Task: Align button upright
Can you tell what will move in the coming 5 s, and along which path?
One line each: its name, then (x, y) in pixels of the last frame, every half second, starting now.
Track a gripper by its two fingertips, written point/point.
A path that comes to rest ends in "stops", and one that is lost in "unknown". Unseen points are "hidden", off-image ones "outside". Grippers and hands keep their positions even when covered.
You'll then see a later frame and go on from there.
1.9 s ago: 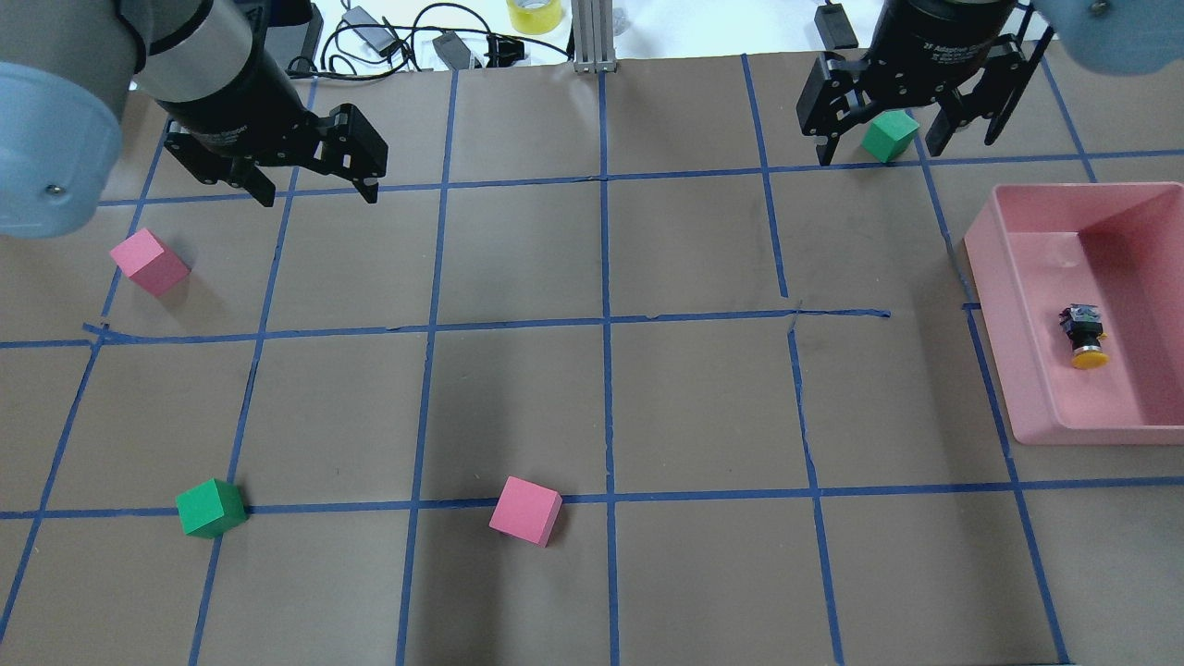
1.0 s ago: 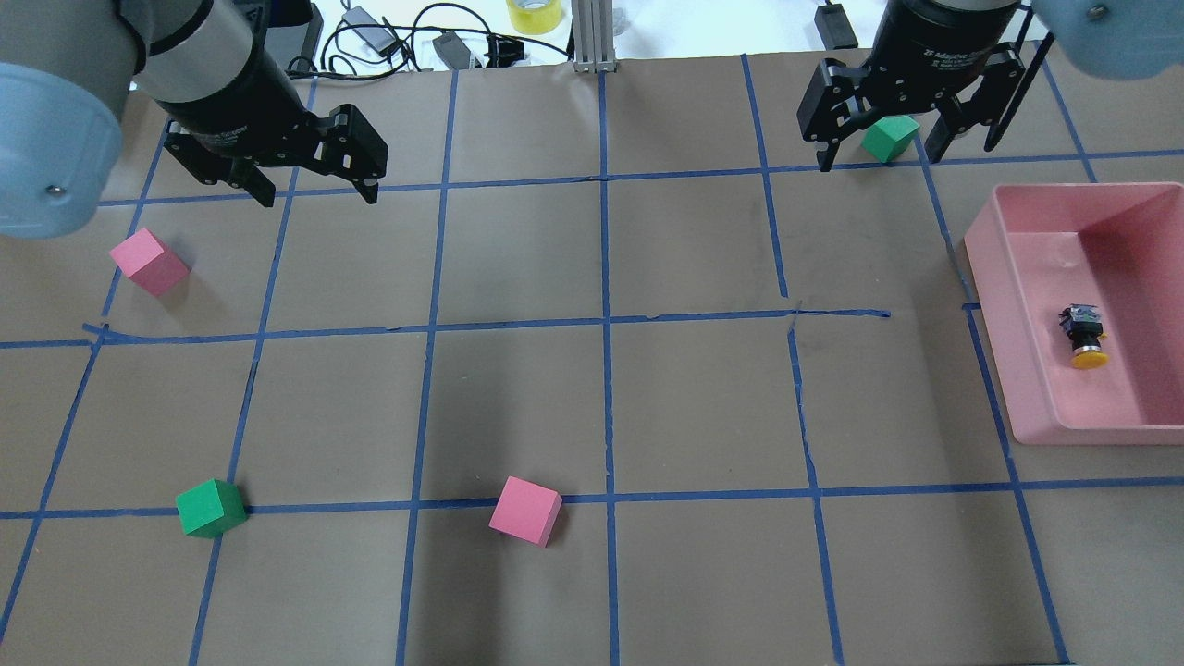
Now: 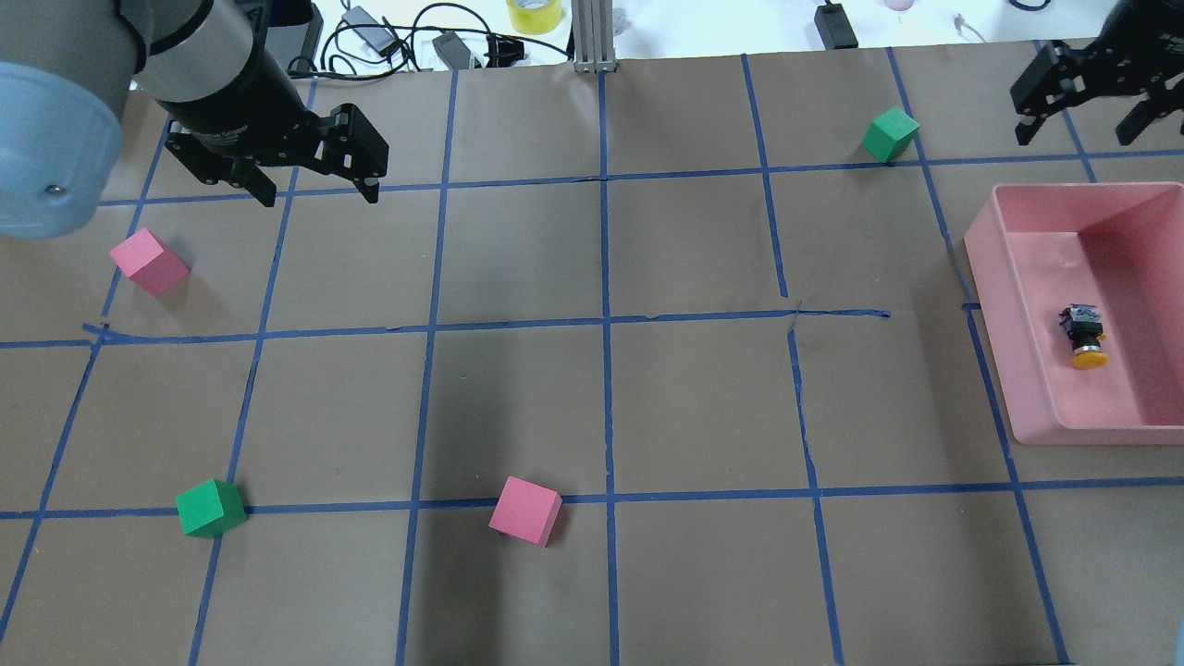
robot's right gripper: (1026, 138)/(1120, 138) (1059, 216)/(1139, 213) (1045, 270)/(1118, 270) (1045, 281)/(1118, 281) (1050, 279)/(1123, 279) (1055, 283)/(1127, 285) (1055, 290)/(1127, 291) (1050, 292)/(1120, 294) stops

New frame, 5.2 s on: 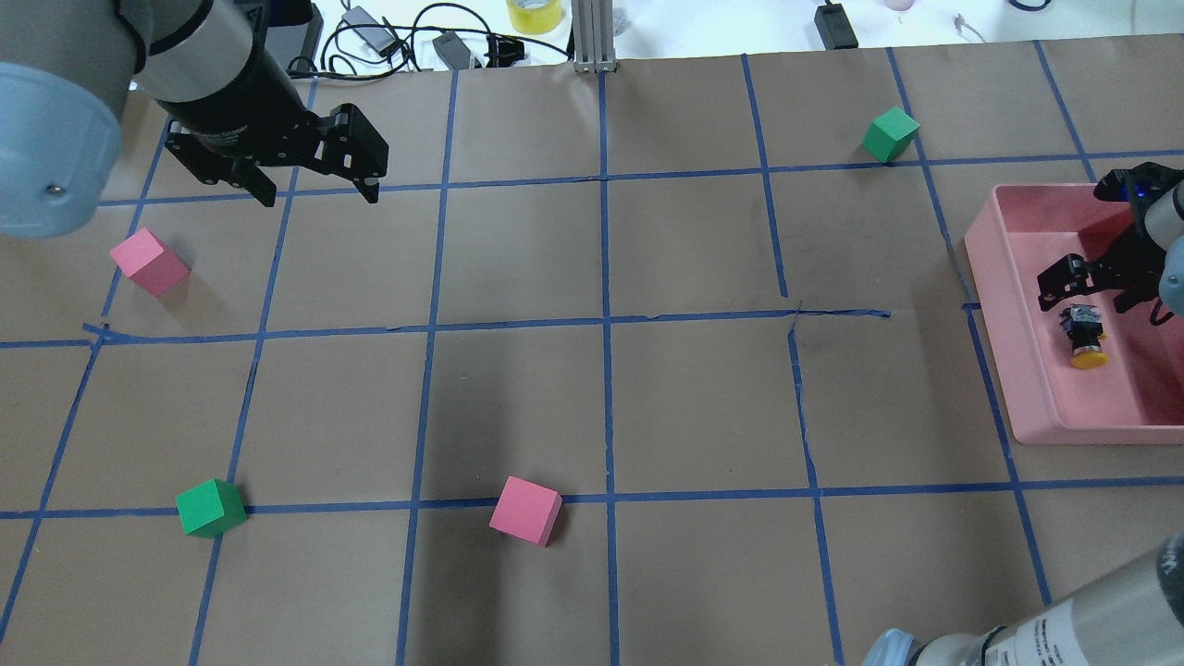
black push button with yellow cap: (1084, 335) (1084, 335) (1082, 335) (1081, 335) (1110, 315) (1121, 267) (1016, 223) (798, 240) (676, 260) (621, 290) (598, 320)
robot's right gripper: (1049, 302)/(1120, 304) (1044, 306)/(1114, 308) (1045, 312)/(1108, 314) (1060, 315)/(1090, 316) (1086, 299)/(1118, 298) (1116, 248)/(1151, 245) (986, 189)/(1021, 184) (759, 207)/(792, 208) (660, 236)/(691, 241) (603, 266)/(633, 271) (582, 300)/(610, 305)

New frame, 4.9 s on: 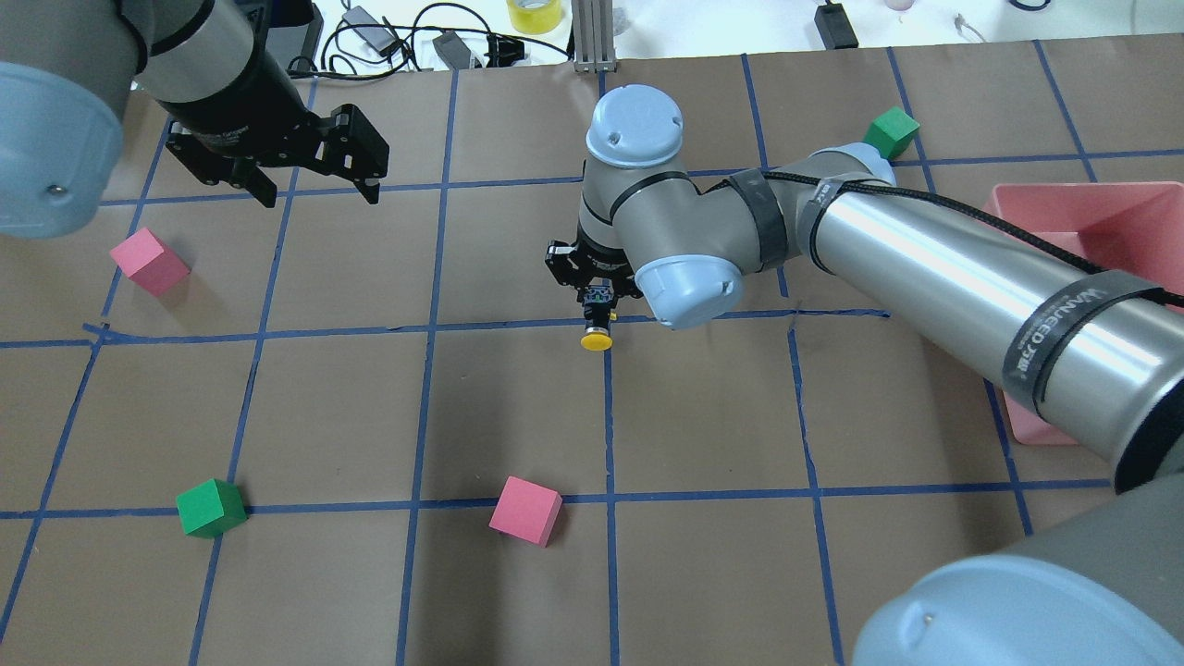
black push button with yellow cap: (598, 318) (598, 328) (599, 339) (599, 347) stops
robot's left gripper: (273, 201)/(369, 196) (273, 201)/(369, 196) (274, 203)/(370, 198) (283, 224)/(377, 220) (304, 247)/(392, 244) (344, 278)/(425, 272) (431, 329)/(506, 319) (512, 367)/(583, 359) (547, 373)/(614, 367) (570, 372)/(632, 370) (589, 372)/(618, 372)
robot's right gripper: (585, 296)/(613, 302) (580, 308)/(608, 313) (583, 321)/(611, 326) (584, 327)/(615, 333) (567, 308)/(631, 320) (636, 226)/(709, 234) (795, 168)/(889, 168) (804, 168)/(911, 167) (799, 168)/(904, 167) (815, 169)/(919, 170) (817, 182)/(920, 181)

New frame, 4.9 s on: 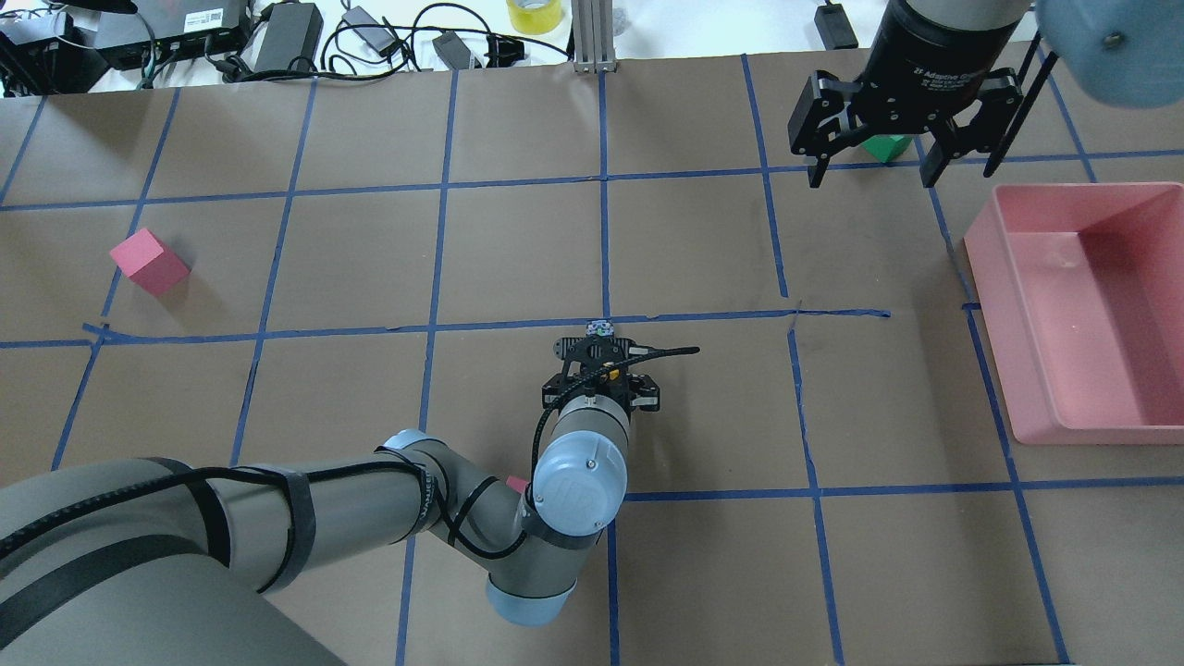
black push button with yellow cap: (599, 350) (601, 343) (599, 324) (597, 303) (597, 292) (601, 292) (605, 297) (608, 304) stops
robot's left gripper: (585, 373)/(623, 372) (590, 366)/(620, 367) (593, 326)/(623, 326) (579, 296)/(609, 291) (592, 318)/(617, 300) (611, 310)/(629, 285) (613, 311)/(626, 284) (615, 319)/(628, 291) (578, 293)/(609, 234) (507, 226)/(561, 168) (390, 188)/(476, 157)

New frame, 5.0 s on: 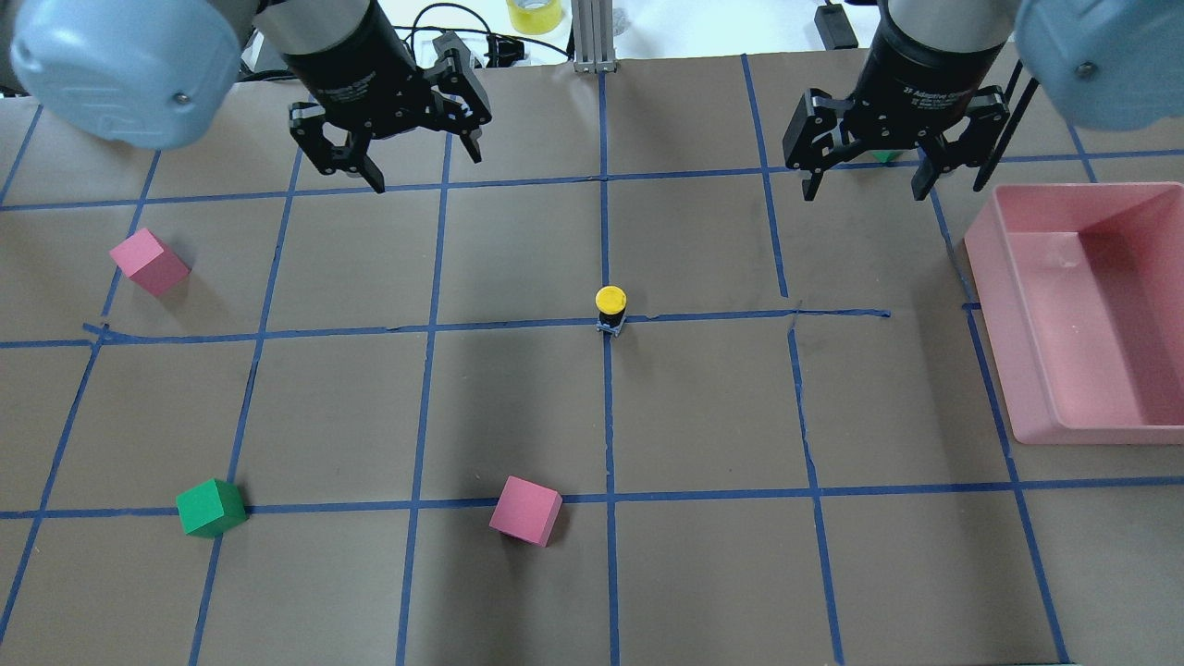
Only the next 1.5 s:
robot's left gripper: (380, 186)/(468, 158) (259, 193)/(357, 199) (244, 197)/(341, 205) (253, 184)/(349, 190)

